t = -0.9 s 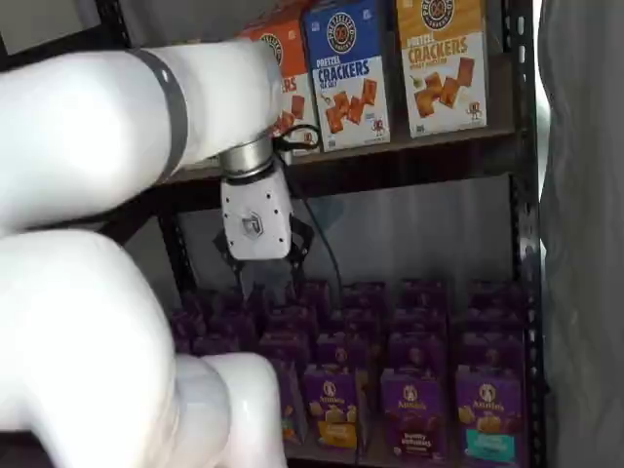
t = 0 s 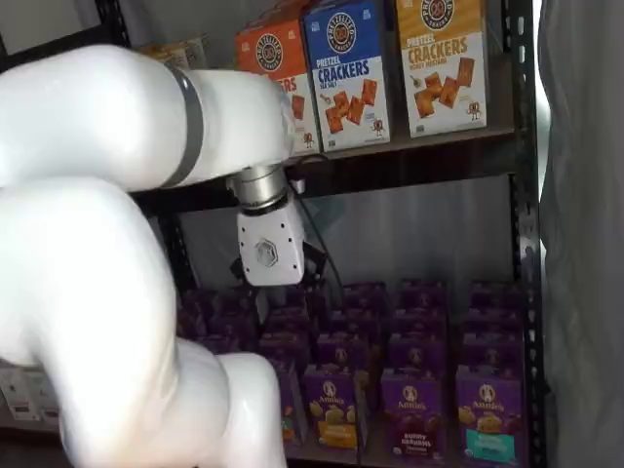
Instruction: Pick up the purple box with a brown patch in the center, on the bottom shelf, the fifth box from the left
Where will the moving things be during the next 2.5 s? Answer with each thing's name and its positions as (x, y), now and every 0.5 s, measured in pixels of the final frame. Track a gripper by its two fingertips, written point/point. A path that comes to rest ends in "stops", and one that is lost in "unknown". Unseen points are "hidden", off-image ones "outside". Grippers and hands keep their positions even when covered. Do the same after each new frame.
gripper: (266, 314)/(312, 312) (285, 339)/(330, 336) (305, 362)/(349, 361) (323, 380)/(365, 379) (333, 388)/(374, 388) (342, 390)/(382, 390)

